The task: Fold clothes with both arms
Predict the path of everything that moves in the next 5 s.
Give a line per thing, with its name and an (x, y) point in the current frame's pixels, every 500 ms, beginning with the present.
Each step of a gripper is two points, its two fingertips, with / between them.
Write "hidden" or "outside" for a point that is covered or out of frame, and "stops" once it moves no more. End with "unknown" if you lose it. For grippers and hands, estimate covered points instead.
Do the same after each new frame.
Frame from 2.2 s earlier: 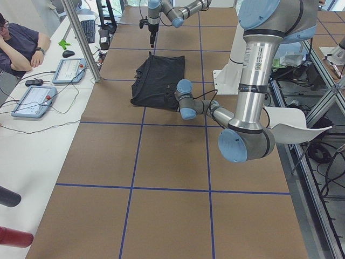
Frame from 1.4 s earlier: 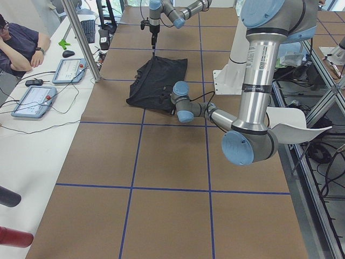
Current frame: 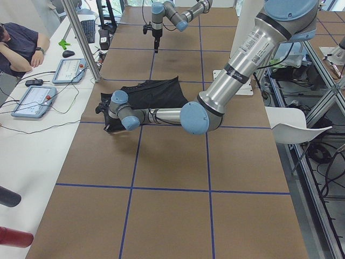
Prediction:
black shirt: (146, 103) (146, 103) (146, 103) (146, 103) (146, 103) (146, 102) (146, 102) (148, 102) (154, 101) (158, 100) (158, 100)
robot's left gripper: (110, 131)/(110, 131) (106, 128)/(111, 122) (110, 131)/(120, 121) (113, 133)/(122, 122) stops
robot's right gripper: (157, 53)/(158, 47) (157, 56)/(159, 50) (156, 68)/(159, 62) (159, 78)/(163, 73) (163, 82)/(167, 77) (164, 82)/(165, 80) (165, 81)/(165, 81) (168, 80)/(168, 79) (181, 79)/(181, 79) (181, 79)/(182, 77) (177, 79)/(179, 73)

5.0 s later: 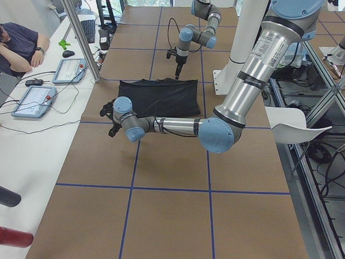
black shirt: (158, 100) (158, 100) (158, 100) (158, 100) (158, 100) (161, 98) (164, 96) stops
robot's right gripper: (177, 79)/(179, 73) (183, 83)/(182, 74) (190, 83)/(187, 76) (190, 83)/(188, 79) (189, 82)/(189, 80) (190, 80)/(190, 80) (193, 74)/(193, 74) (193, 75)/(191, 69) (183, 78)/(181, 69) (174, 83)/(173, 73) (171, 81)/(169, 72)

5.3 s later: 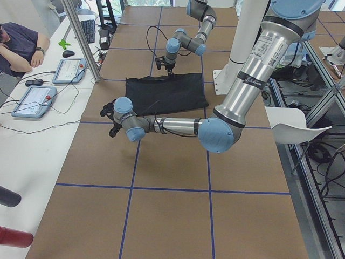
robot's left gripper: (114, 135)/(123, 124) (114, 135)/(123, 124) (115, 132)/(123, 120) (137, 124)/(141, 111) (170, 113)/(170, 99) (194, 108)/(190, 95) (204, 110)/(198, 99) (204, 109)/(200, 98) (205, 105)/(202, 98) (204, 102)/(204, 101) (204, 102)/(204, 102)
robot's right gripper: (169, 79)/(166, 70) (171, 74)/(168, 65) (173, 69)/(171, 61) (177, 66)/(177, 59) (184, 66)/(187, 60) (186, 65)/(189, 59) (187, 65)/(190, 59) (188, 65)/(190, 60) (188, 65)/(190, 60) (188, 66)/(191, 60) (187, 70)/(190, 64)

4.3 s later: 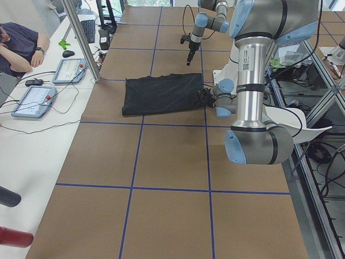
black shirt: (165, 95) (165, 95) (165, 95) (165, 95) (165, 95) (165, 95) (166, 94) (169, 92) (173, 89) (175, 86) (177, 83)
robot's left gripper: (205, 103)/(203, 100) (204, 102)/(204, 102) (204, 101)/(204, 101) (204, 101)/(204, 101) (204, 101)/(204, 101) (204, 101)/(204, 101) (204, 101)/(204, 101) (204, 101)/(204, 101) (205, 100)/(205, 99) (212, 86)/(212, 86) (209, 79)/(209, 78)
robot's right gripper: (188, 65)/(191, 60) (188, 67)/(191, 62) (185, 74)/(187, 69) (183, 77)/(185, 72) (183, 78)/(185, 74) (183, 80)/(185, 76) (184, 80)/(185, 77) (186, 78)/(186, 77) (192, 74)/(192, 73) (200, 67)/(200, 67) (198, 57)/(198, 57)

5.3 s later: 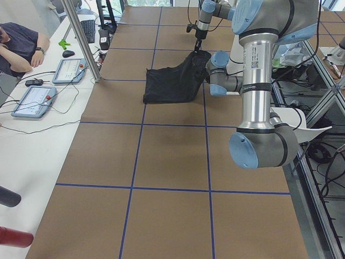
black shirt: (177, 81) (172, 81) (168, 81) (165, 82) (163, 82) (161, 83) (159, 83) stops
robot's left gripper: (203, 76)/(203, 76) (187, 68)/(187, 67) (172, 73)/(172, 73) (159, 80)/(159, 80) (152, 87)/(152, 87) (150, 89)/(150, 89) (146, 94)/(146, 89) (144, 95)/(146, 84) stops
robot's right gripper: (195, 56)/(195, 56) (185, 57)/(185, 57) (174, 60)/(175, 60) (166, 61)/(166, 61) (159, 65)/(160, 65) (152, 68)/(152, 68) (147, 68)/(149, 65) (150, 65)/(154, 58) (167, 75)/(170, 68) (167, 77)/(167, 77) (159, 78)/(159, 78)

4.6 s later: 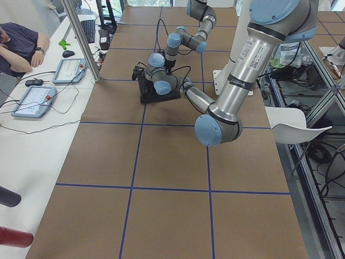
robot's left gripper: (143, 97)/(146, 86) (144, 96)/(147, 85) (146, 96)/(149, 85) (146, 96)/(149, 85) (147, 100)/(150, 89) (143, 112)/(150, 102) (136, 134)/(144, 123) (134, 166)/(140, 151) (148, 193)/(151, 174) (159, 191)/(162, 171) (158, 186)/(161, 166)
robot's right gripper: (167, 78)/(167, 78) (157, 77)/(157, 77) (141, 73)/(141, 73) (135, 70)/(135, 70) (140, 69)/(140, 69) (148, 55)/(148, 50) (157, 33)/(156, 26) (165, 17)/(163, 11) (174, 7)/(172, 2) (178, 6)/(177, 2) (179, 6)/(178, 1)

